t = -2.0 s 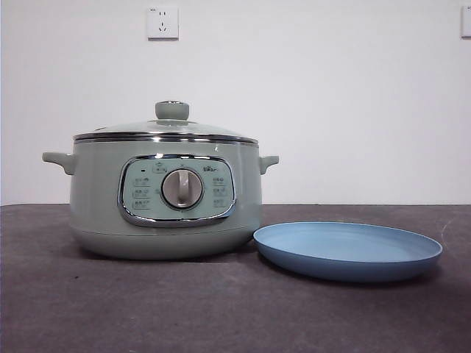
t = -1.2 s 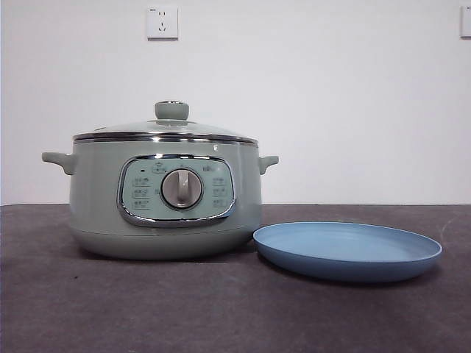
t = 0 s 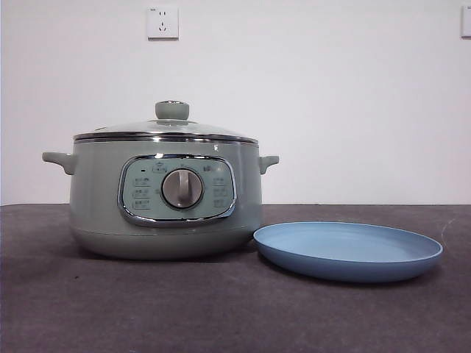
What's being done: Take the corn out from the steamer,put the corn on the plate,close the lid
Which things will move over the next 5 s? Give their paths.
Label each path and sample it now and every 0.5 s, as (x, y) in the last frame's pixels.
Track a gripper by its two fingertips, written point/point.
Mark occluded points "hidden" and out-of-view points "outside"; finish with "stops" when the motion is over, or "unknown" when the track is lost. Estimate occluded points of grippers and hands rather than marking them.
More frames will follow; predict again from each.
glass lid with green knob: (166, 127) (166, 127) (166, 127) (166, 127) (166, 127) (166, 127) (166, 127) (166, 127) (166, 127) (164, 118) (145, 59)
left gripper: outside outside outside outside (119, 25)/(157, 0) (147, 70)/(189, 52) (154, 108)/(198, 101) (158, 120)/(196, 120) (165, 119)/(192, 118) (162, 109)/(190, 108) (145, 41)/(174, 40)
right gripper: outside outside (416, 0)/(438, 16) (416, 0)/(438, 16) (416, 0)/(438, 16) (416, 0)/(438, 16) (416, 0)/(438, 16) (416, 0)/(438, 16) (419, 0)/(443, 21) (416, 0)/(440, 21) (379, 0)/(413, 22)

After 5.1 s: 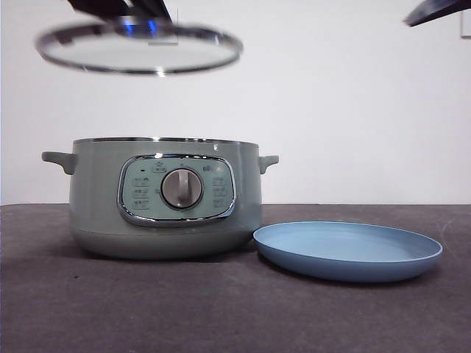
yellow corn cob: hidden hidden hidden hidden hidden hidden (251, 32) (353, 67) (358, 198) (355, 236) (356, 241)
right gripper: (368, 0)/(405, 23) (268, 1)/(321, 59) (184, 38)/(242, 86) (141, 140)/(207, 152) (142, 182)/(194, 186) (163, 147)/(193, 145) (232, 34)/(262, 30) (329, 74)/(362, 65) (329, 203)/(361, 194) (322, 235)/(359, 231) (311, 218)/(367, 222)

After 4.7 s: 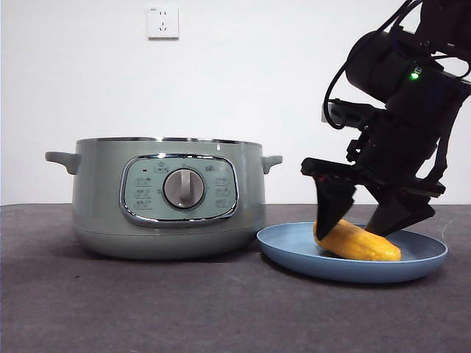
glass lid with green knob: hidden hidden (115, 9) (155, 78) (169, 111) (170, 123) (171, 126) stops
left gripper: outside outside outside (152, 60)/(185, 60) (166, 97)/(195, 95) (168, 116)/(197, 114) (168, 119)/(198, 118) (167, 120)/(196, 118) (156, 120)/(197, 117) (120, 49)/(159, 37) outside
right gripper: (319, 239)/(361, 237) (305, 197)/(372, 206) (336, 43)/(405, 69) outside outside outside outside outside outside outside outside

